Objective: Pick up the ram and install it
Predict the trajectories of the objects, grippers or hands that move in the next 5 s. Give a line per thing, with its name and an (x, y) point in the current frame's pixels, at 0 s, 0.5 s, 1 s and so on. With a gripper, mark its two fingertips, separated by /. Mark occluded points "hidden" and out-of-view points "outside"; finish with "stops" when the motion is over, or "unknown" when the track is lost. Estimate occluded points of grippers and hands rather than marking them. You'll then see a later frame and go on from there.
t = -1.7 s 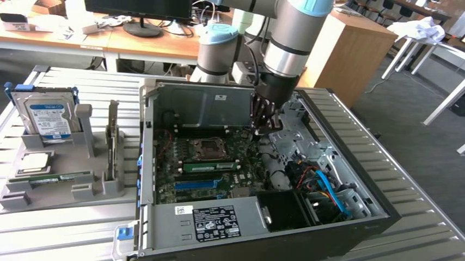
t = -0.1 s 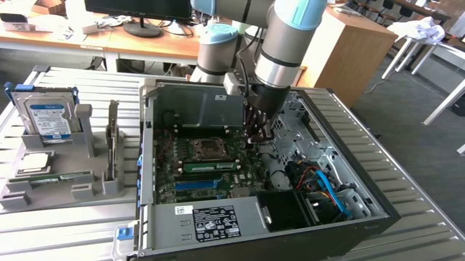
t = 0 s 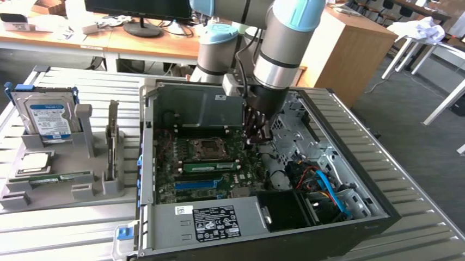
gripper: (246, 149)/(247, 149) (245, 151)/(245, 151) (243, 153)/(243, 153) (242, 155)/(242, 155) (241, 157)/(241, 157) (240, 159)/(240, 159) (239, 162)/(239, 162) (238, 164)/(238, 164) stops

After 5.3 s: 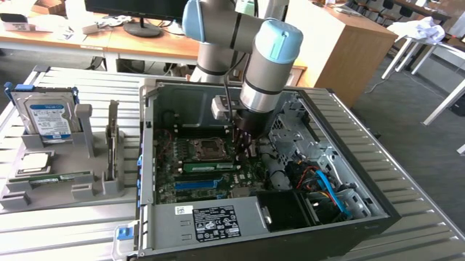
gripper: (236, 165)/(236, 165) (237, 163)/(237, 163) (237, 162)/(237, 162) (236, 163)/(236, 163) (236, 164)/(236, 164) (236, 165)/(236, 165) (237, 162)/(237, 162) (235, 161)/(235, 161) (226, 161)/(226, 161) (217, 161)/(217, 161) (208, 162)/(208, 162)

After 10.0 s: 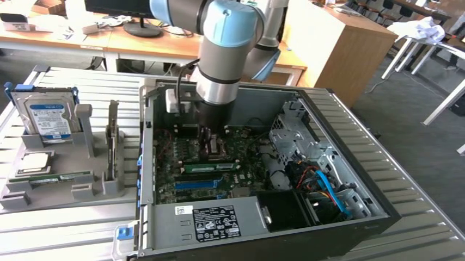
gripper: (203, 161)/(203, 161) (207, 160)/(207, 160) (211, 160)/(212, 160) (217, 159)/(217, 159) (222, 159)/(222, 159) (227, 159)/(227, 159) (229, 157)/(229, 157) (233, 155)/(233, 155) (236, 154)/(236, 154) (240, 153)/(240, 153) (243, 152)/(243, 152)

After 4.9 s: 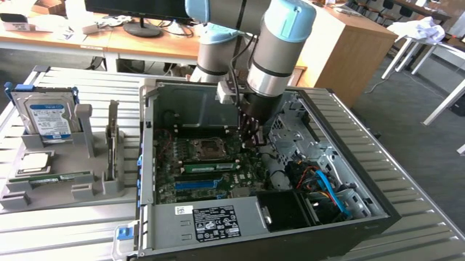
gripper: (243, 152)/(243, 152) (245, 152)/(245, 152) (248, 151)/(248, 151) (249, 149)/(249, 149) (252, 148)/(252, 148) stops

